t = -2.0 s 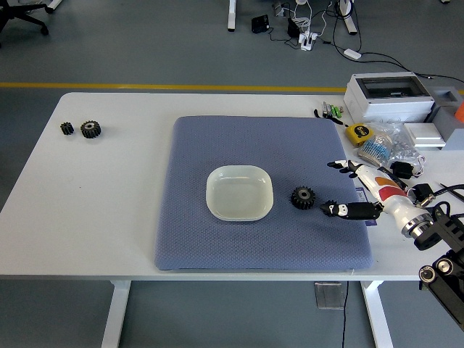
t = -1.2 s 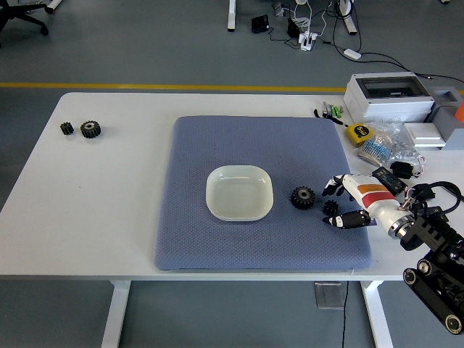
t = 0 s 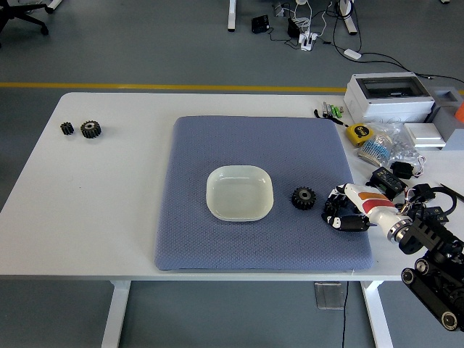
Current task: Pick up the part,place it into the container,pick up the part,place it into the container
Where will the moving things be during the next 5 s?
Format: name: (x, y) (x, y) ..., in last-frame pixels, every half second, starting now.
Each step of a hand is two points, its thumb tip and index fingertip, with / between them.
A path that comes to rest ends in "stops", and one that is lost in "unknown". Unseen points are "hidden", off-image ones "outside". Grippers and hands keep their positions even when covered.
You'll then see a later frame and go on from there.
five-fingered robot hand: (323, 215)/(326, 205) (321, 210)/(327, 201) (323, 212)/(329, 206) (322, 211)/(333, 207) (320, 202)/(337, 201) (323, 203)/(333, 186) (334, 221)/(326, 184) (341, 225)/(331, 198) (341, 224)/(332, 203) (339, 223)/(332, 206) (339, 221)/(331, 207)

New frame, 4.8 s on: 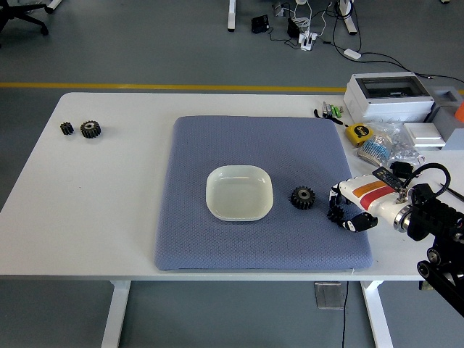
small black gear: (336, 215) (336, 214) (336, 215) (336, 215) (337, 216) (339, 216) (337, 209) (317, 195) (267, 181) (239, 191) (239, 205)
five-fingered robot hand: (338, 222)/(331, 208) (340, 220)/(331, 205) (339, 222)/(331, 208) (339, 221)/(331, 208) (340, 223)/(331, 211) (340, 224)/(331, 211) (338, 217)/(329, 204) (319, 204)/(308, 190) (268, 191)/(259, 176) (241, 199)/(231, 188) (246, 206)/(231, 179)

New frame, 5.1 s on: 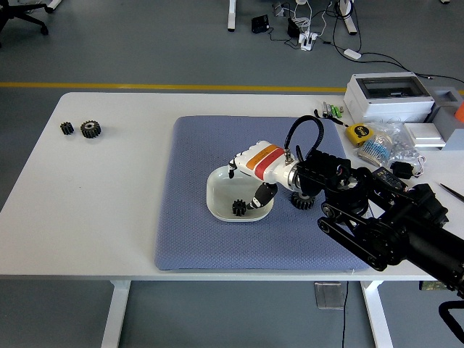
large black gear: (303, 198) (303, 198) (303, 198) (303, 198) (306, 196) (299, 182) (257, 171) (249, 187) (245, 193) stops
five-fingered robot hand: (247, 207)/(231, 177) (279, 196)/(262, 158) (304, 207)/(293, 173) (298, 215)/(292, 187) (299, 211)/(296, 189) (291, 197)/(287, 176) (251, 187)/(244, 165) (243, 202)/(236, 181) (249, 201)/(227, 166) (256, 177)/(244, 138) (295, 132)/(294, 105)

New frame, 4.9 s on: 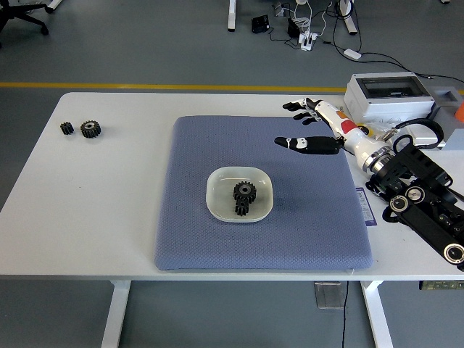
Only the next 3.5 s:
five-fingered robot hand: (275, 141)/(283, 107) (377, 98)/(341, 98) (404, 121)/(370, 120) (419, 133)/(384, 133) (415, 137)/(388, 136) (390, 145)/(377, 145) (386, 147)/(372, 149) (409, 139)/(382, 142)

